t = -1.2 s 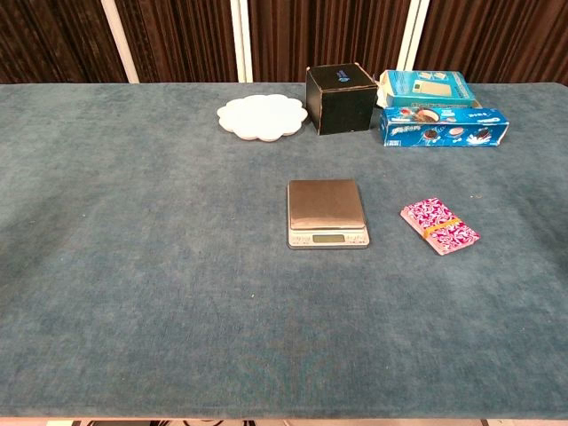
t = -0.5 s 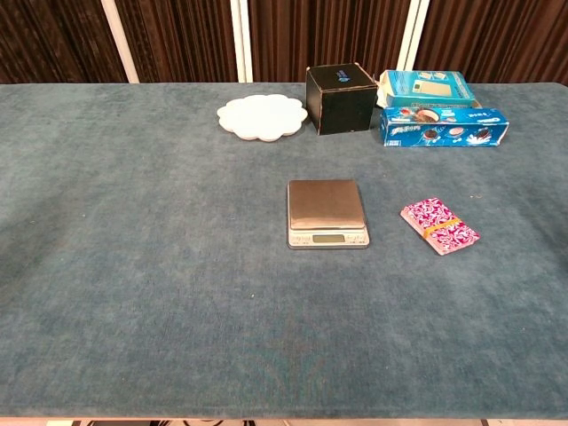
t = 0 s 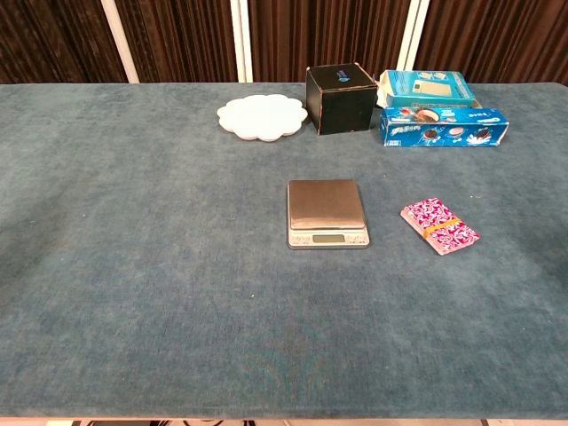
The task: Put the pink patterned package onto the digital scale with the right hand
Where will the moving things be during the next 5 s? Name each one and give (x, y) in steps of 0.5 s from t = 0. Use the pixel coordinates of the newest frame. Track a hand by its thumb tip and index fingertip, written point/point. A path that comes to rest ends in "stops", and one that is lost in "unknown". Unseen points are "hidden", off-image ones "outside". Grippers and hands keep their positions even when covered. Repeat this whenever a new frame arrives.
pink patterned package: (440, 226) (440, 226) (440, 226) (440, 226) (438, 226) (432, 220) (387, 207) (317, 192) (305, 193) (312, 197) (315, 199)
right robot hand: outside (566, 217)/(546, 144) (491, 224)/(421, 155) (474, 249)/(405, 195) (459, 252)/(398, 198) (447, 244)/(389, 189) (401, 230)/(345, 175) (330, 214)/(279, 159) (317, 214)/(271, 162) (338, 212)/(290, 163) (405, 177)/(346, 114)

